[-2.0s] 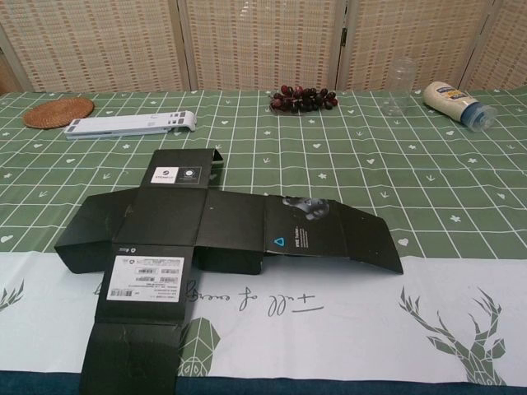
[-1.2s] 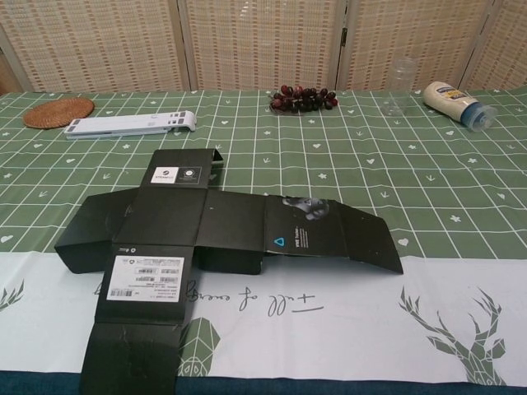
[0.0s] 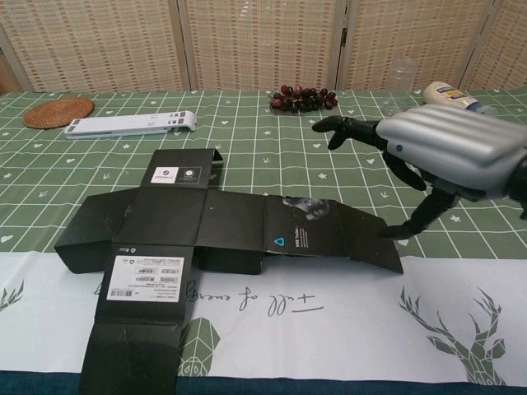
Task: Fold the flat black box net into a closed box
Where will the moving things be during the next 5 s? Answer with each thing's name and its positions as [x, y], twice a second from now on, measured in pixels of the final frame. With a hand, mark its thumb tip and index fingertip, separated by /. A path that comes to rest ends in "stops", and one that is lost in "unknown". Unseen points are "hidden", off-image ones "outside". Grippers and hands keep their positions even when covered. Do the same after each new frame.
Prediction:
black cardboard box net: [202, 245] [202, 245] [202, 245] [200, 243] [161, 222] [249, 161] [333, 153] [344, 175] [335, 188] [274, 215] [253, 226]
right robot hand: [379, 235]/[313, 128] [329, 264]/[268, 168] [304, 267]/[249, 173] [278, 254]/[229, 179] [243, 202]/[217, 167] [267, 111]/[240, 80] [330, 118]/[311, 88] [332, 152]/[311, 130] [326, 171]/[307, 152] [309, 190]/[281, 155] [298, 209]/[263, 150]

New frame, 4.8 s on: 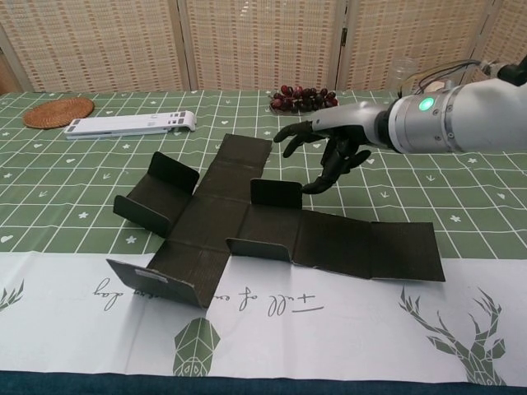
black cardboard box net: [253, 226] [253, 226] [253, 226] [250, 217] [245, 203] [246, 200] [246, 200] [246, 200] [246, 200] [244, 201] [239, 202]
left robot hand: outside outside outside outside outside outside [22, 229]/[71, 165] [38, 233]/[84, 171] [48, 239]/[92, 179] [54, 250]/[97, 194] [66, 264]/[108, 211]
right robot hand: [302, 190]/[274, 140] [292, 238]/[247, 165] [283, 262]/[230, 179] [288, 239]/[239, 165] [303, 201]/[259, 133] [325, 121]/[293, 77] [391, 120]/[354, 94] [421, 139]/[385, 121] [417, 155]/[384, 137] [410, 159]/[377, 140] [404, 161]/[371, 142]

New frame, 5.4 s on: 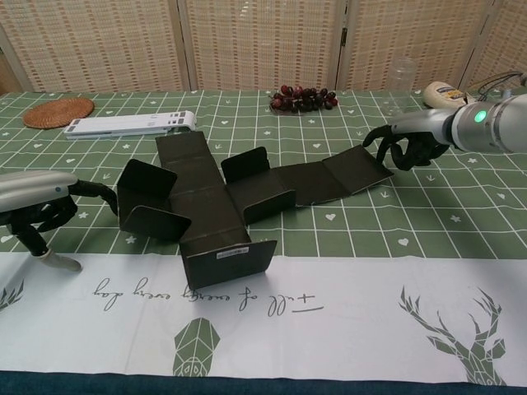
black cardboard box net: [231, 204] [218, 207] [208, 210] [200, 212] [191, 214] [181, 217] [174, 216] [171, 215] [176, 217] [183, 220] [177, 223]
left robot hand: [80, 267]/[119, 214] [73, 270]/[111, 211] [60, 269]/[99, 210] [44, 264]/[86, 207] [47, 268]/[88, 209] [51, 271]/[95, 210] [55, 270]/[99, 209] [60, 270]/[104, 209] [58, 264]/[101, 203] [43, 251]/[89, 188] [14, 223]/[62, 155]
right robot hand: [397, 163]/[363, 146] [388, 168]/[353, 150] [382, 170]/[347, 151] [379, 171]/[342, 152] [370, 174]/[333, 156] [351, 180]/[313, 161] [333, 182]/[295, 164] [319, 185]/[279, 168] [328, 178]/[292, 161] [360, 192]/[322, 136] [351, 187]/[302, 115]

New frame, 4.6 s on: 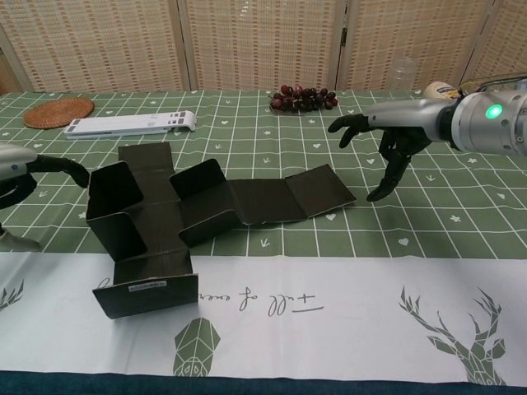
black cardboard box net: [184, 221] [175, 224] [175, 224] [175, 224] [175, 224] [174, 225] [176, 225] [215, 220] [227, 220] [228, 217] [221, 217]
left robot hand: [40, 248]/[86, 185] [8, 217]/[56, 147] [0, 216]/[27, 138] [0, 216]/[12, 140] outside outside outside [12, 228]/[56, 150] [74, 231]/[107, 150] [116, 225]/[140, 146] [135, 225]/[152, 147]
right robot hand: [368, 199]/[329, 130] [347, 184]/[295, 111] [306, 207]/[245, 150] [286, 224]/[233, 166] [272, 233]/[224, 175] [274, 230]/[229, 175] [278, 222]/[232, 173] [311, 213]/[263, 165] [323, 213]/[272, 165] [311, 206]/[256, 158] [292, 193]/[227, 149]

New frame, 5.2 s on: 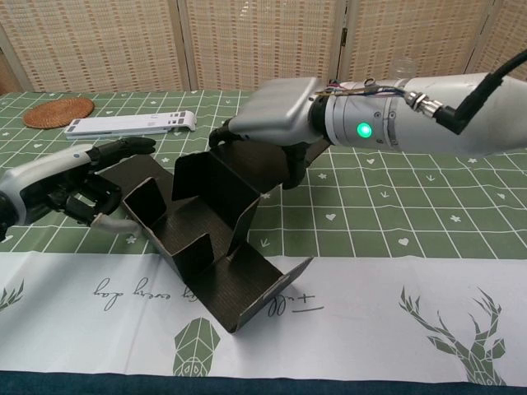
black cardboard box net: [216, 217] [212, 221] [209, 225] [207, 228] [209, 230] [215, 228] [214, 229] [206, 222] [188, 201] [155, 160] [124, 113]
left robot hand: [138, 228]/[154, 150] [149, 246]/[170, 173] [155, 255]/[171, 186] [161, 265]/[171, 195] [169, 265]/[178, 198] [176, 265]/[186, 204] [174, 258]/[184, 202] [164, 258]/[175, 199] [144, 235]/[156, 183] [103, 188]/[119, 147] [69, 126]/[89, 102]
right robot hand: [285, 187]/[212, 146] [278, 184]/[198, 150] [273, 186]/[189, 157] [268, 188]/[181, 164] [257, 185]/[201, 175] [254, 182]/[205, 178] [258, 188]/[201, 179] [257, 187]/[177, 154] [259, 165]/[180, 109] [313, 126]/[252, 48] [332, 174]/[263, 54]

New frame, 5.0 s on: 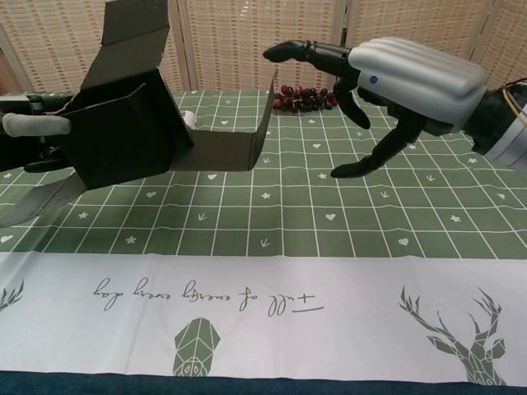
black cardboard box net: [124, 113] [126, 109] [115, 105] [108, 95] [118, 110] [135, 145] [154, 193] [162, 211] [166, 220] [167, 224] [166, 225]
left robot hand: [69, 126]/[89, 102] [61, 110]/[83, 93] [50, 99]/[68, 89] [35, 84]/[56, 77] [41, 91]/[64, 86] [71, 141]/[98, 116] [114, 210]/[141, 160] [133, 240]/[157, 180] [139, 252]/[163, 187] [140, 258]/[166, 189] [140, 259]/[166, 190]
right robot hand: [332, 174]/[263, 54] [270, 170]/[211, 39] [240, 179]/[177, 41] [240, 185]/[181, 47] [230, 188]/[152, 44] [217, 186]/[141, 50] [219, 219]/[138, 114] [217, 235]/[145, 163] [220, 245]/[168, 207] [224, 251]/[182, 225] [221, 255]/[181, 230]

